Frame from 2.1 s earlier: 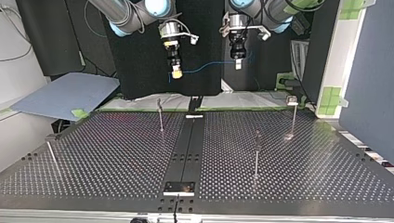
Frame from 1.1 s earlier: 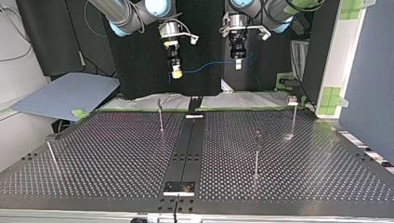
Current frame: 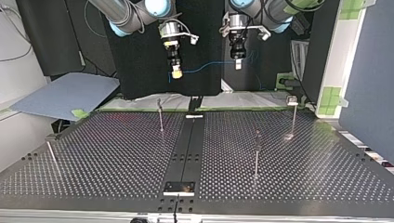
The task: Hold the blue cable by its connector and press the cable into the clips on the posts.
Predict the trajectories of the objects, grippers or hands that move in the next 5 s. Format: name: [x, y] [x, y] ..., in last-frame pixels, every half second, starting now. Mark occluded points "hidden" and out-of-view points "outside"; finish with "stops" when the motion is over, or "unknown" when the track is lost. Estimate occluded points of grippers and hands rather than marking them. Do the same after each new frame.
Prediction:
robot's left gripper: [238, 68] [238, 68] [238, 68] [238, 68] [238, 68] [238, 68] [238, 68] [238, 68] [238, 68] [238, 68] [249, 68]

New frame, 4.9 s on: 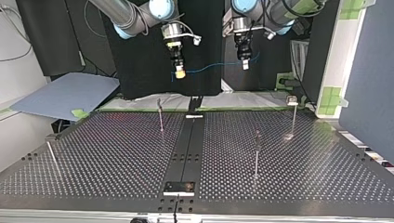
blue cable: [222, 65] [223, 64] [225, 64] [227, 67] [229, 73] [231, 79] [234, 86] [234, 97] [236, 106] [239, 117] [243, 124]
robot's left gripper: [246, 68] [259, 69] [256, 70] [258, 71] [258, 84] [261, 94] [265, 100] [261, 105] [259, 113] [264, 124] [269, 131]
robot's right gripper: [181, 73] [181, 68] [184, 70] [187, 82] [188, 90] [192, 98] [194, 107] [190, 120] [197, 127] [199, 134] [201, 138]

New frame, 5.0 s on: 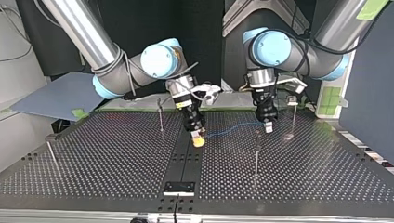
blue cable: [243, 124] [247, 128] [247, 129] [247, 130] [245, 131] [241, 133] [238, 135] [237, 135] [236, 136] [237, 138] [238, 140]
robot's left gripper: [269, 131] [278, 138] [277, 144] [276, 147] [279, 157] [279, 160] [277, 162] [278, 162] [286, 167] [280, 150] [273, 134]
robot's right gripper: [201, 138] [204, 140] [204, 143] [201, 144] [198, 146] [189, 149] [172, 154] [165, 155] [170, 153] stops

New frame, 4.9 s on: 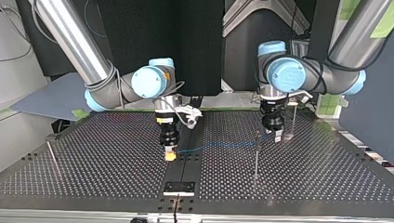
robot's left gripper: [274, 136] [263, 125] [266, 126] [269, 127] [269, 127] [269, 127] [258, 124] [248, 121] [240, 134] [236, 141] [237, 152]

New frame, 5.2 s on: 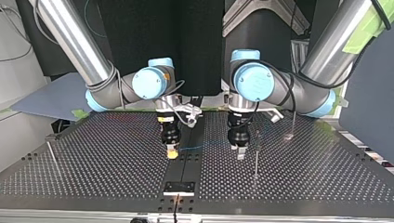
blue cable: [238, 140] [238, 141] [237, 143] [235, 140] [232, 131] [229, 125] [227, 120] [225, 117] [224, 115] [223, 112] [222, 109]
robot's left gripper: [238, 153] [238, 157] [235, 158] [231, 158] [220, 142] [206, 130] [189, 118] [186, 112] [182, 109] [178, 102] [175, 100]
robot's right gripper: [174, 150] [175, 149] [175, 149] [171, 145] [161, 135] [154, 130] [149, 124] [145, 116] [141, 106] [139, 94] [139, 85]

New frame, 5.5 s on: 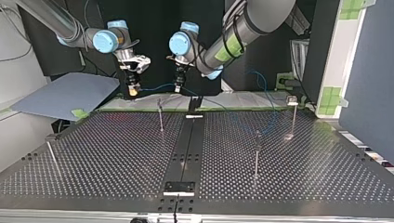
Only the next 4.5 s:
blue cable: [222, 107] [220, 108] [219, 109] [217, 110] [217, 111] [217, 112] [217, 112] [217, 114] stops
robot's left gripper: [177, 91] [176, 86] [170, 90] [160, 98] [161, 99] [165, 98] [168, 98] [168, 106] [170, 110] [169, 112]
robot's right gripper: [136, 90] [137, 91] [131, 96] [126, 100] [122, 104] [124, 104] [124, 104] [126, 105] [125, 107] [124, 109]

